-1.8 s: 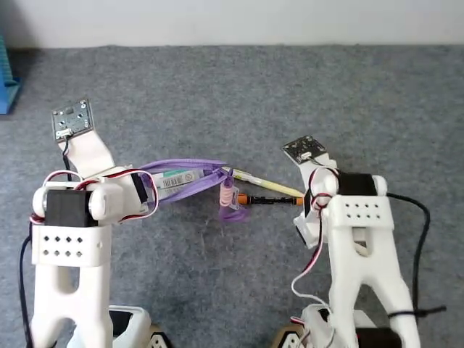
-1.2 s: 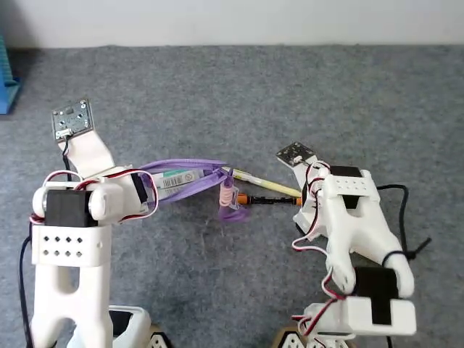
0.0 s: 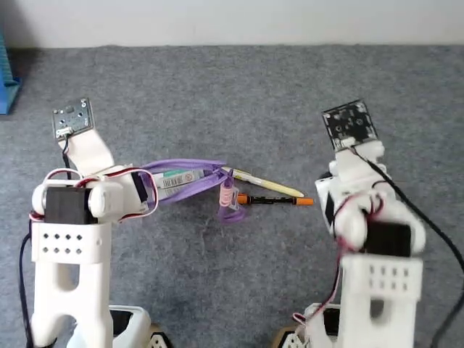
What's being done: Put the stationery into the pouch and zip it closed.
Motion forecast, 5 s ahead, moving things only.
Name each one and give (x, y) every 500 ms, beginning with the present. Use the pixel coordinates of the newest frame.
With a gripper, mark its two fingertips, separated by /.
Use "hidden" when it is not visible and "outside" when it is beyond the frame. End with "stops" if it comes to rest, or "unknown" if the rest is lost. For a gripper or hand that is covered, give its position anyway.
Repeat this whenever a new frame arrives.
purple mesh zipper pouch: (168, 184) (168, 173) (168, 167) stops
white pen: hidden (250, 140) (221, 112) (179, 88) (163, 79) (168, 133) (171, 172) hidden hidden hidden hidden
left gripper: (154, 189)/(120, 196) (153, 175)/(120, 182) (153, 168)/(120, 176) stops
right gripper: (337, 193)/(347, 189) (269, 153)/(284, 147) (210, 109)/(228, 102) (165, 85)/(185, 75) (148, 73)/(166, 64) (165, 94)/(189, 77) (198, 113)/(229, 90) (266, 118)/(275, 115) (298, 156)/(314, 152) (288, 174)/(308, 165) (270, 185)/(281, 178)

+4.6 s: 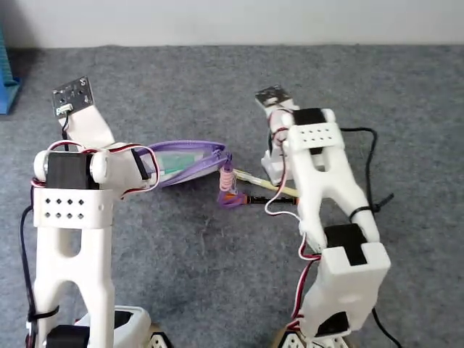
yellow pen: (263, 183) (263, 183) (301, 186) (332, 190) (341, 191) (343, 194) (348, 203) (322, 196) (249, 164) (177, 131) (181, 136)
right gripper: (284, 176)/(304, 167) (267, 187)/(276, 181) (307, 198)/(315, 192) (341, 205)/(351, 197) (331, 186)/(350, 175) (328, 181)/(343, 172) (334, 178)/(346, 173) (307, 166)/(318, 162) (230, 140)/(243, 133) (154, 115)/(168, 104) (162, 125)/(189, 97)

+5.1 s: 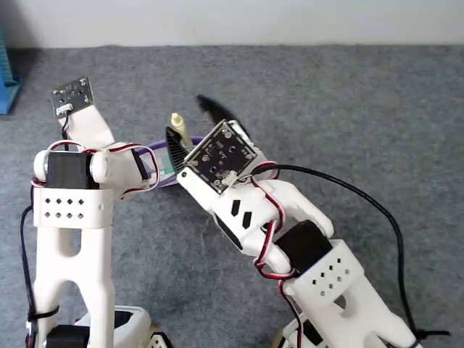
orange and black marker: hidden (269, 203) (269, 203) (269, 203) (269, 203) (285, 191) (346, 220) (346, 228) hidden (349, 228) hidden
right gripper: (168, 128)/(198, 96) (214, 109)/(220, 104) (288, 147)/(294, 143) (312, 193)/(332, 186) (276, 212)/(289, 198) (292, 206)/(299, 199) (355, 243)/(365, 235) (344, 217)/(365, 206) (323, 205)/(336, 196) (328, 201)/(339, 194) (339, 173)/(350, 168)

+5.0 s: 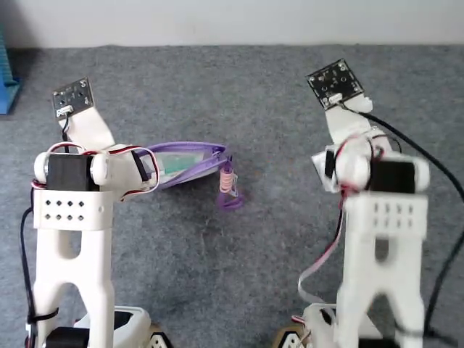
orange and black marker: hidden (254, 134) (188, 102) (167, 109) (193, 127) (174, 167) (157, 181) (160, 180) stops
right gripper: (339, 173)/(350, 168) (239, 112)/(259, 104) (162, 66)/(182, 55) (134, 73)/(153, 62) (181, 99)/(200, 91) (178, 151)/(194, 143) (185, 161)/(225, 146) (239, 180)/(271, 167) (219, 193)/(245, 177) (219, 181)/(240, 168) (220, 180)/(238, 168)

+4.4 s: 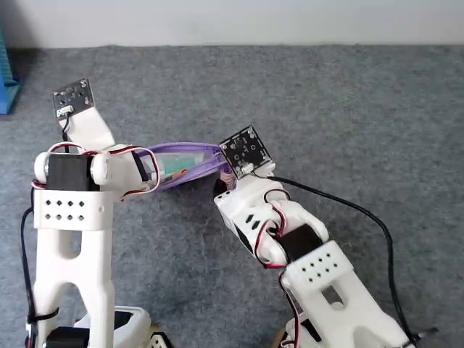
purple mesh zipper pouch: (168, 168) (169, 168) (169, 167) (170, 167) (210, 155) (237, 146) (237, 141) (214, 146) (206, 155) (205, 159) (205, 161)
orange and black marker: (160, 180) (160, 179) (161, 179) (162, 178) (195, 165) (224, 154) (236, 149) (214, 152) (204, 155) (206, 159) (207, 161)
left gripper: (153, 170)/(120, 178) (156, 170)/(120, 178) (158, 170)/(120, 178) (161, 170)/(120, 178) (217, 153)/(166, 155) (253, 139)/(197, 139) (250, 132)/(199, 134) (214, 131)/(180, 137) (202, 138)/(173, 144) stops
right gripper: (219, 181)/(241, 168) (220, 180)/(239, 168) (220, 179)/(237, 168) (221, 178)/(235, 168) (238, 198)/(257, 189) (257, 207)/(278, 199) (272, 201)/(293, 194) (267, 195)/(291, 187) (261, 205)/(288, 191) (244, 214)/(274, 199) (232, 221)/(261, 205)

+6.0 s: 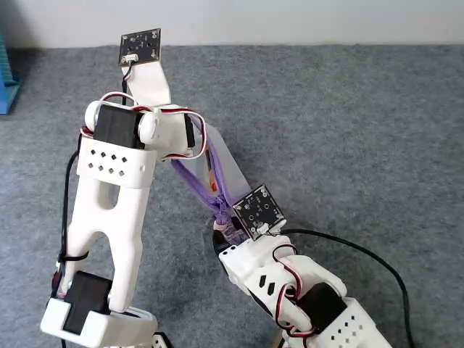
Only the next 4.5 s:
purple mesh zipper pouch: (205, 161) (205, 161) (205, 161) (205, 161) (208, 159) (231, 150) (283, 156) (328, 183) (324, 162) (323, 159)
yellow pen: hidden hidden hidden hidden hidden hidden hidden (317, 189) (315, 157) (312, 155)
orange and black marker: (207, 161) (207, 161) (207, 161) (207, 161) (210, 161) (219, 159) hidden hidden (318, 149) (315, 146)
left gripper: (200, 138)/(173, 144) (200, 138)/(173, 144) (200, 138)/(173, 144) (200, 138)/(173, 144) (206, 140)/(175, 145) (245, 148)/(193, 145) (305, 154)/(243, 141) (346, 175)/(276, 157) (277, 155)/(200, 146) (297, 219)/(210, 202)
right gripper: (216, 232)/(239, 216) (214, 228)/(235, 214) (212, 226)/(233, 212) (210, 226)/(233, 214) (216, 222)/(239, 215) (259, 213)/(280, 210) (287, 215)/(307, 214) (299, 215)/(318, 216) (309, 199)/(331, 202) (309, 195)/(331, 196)

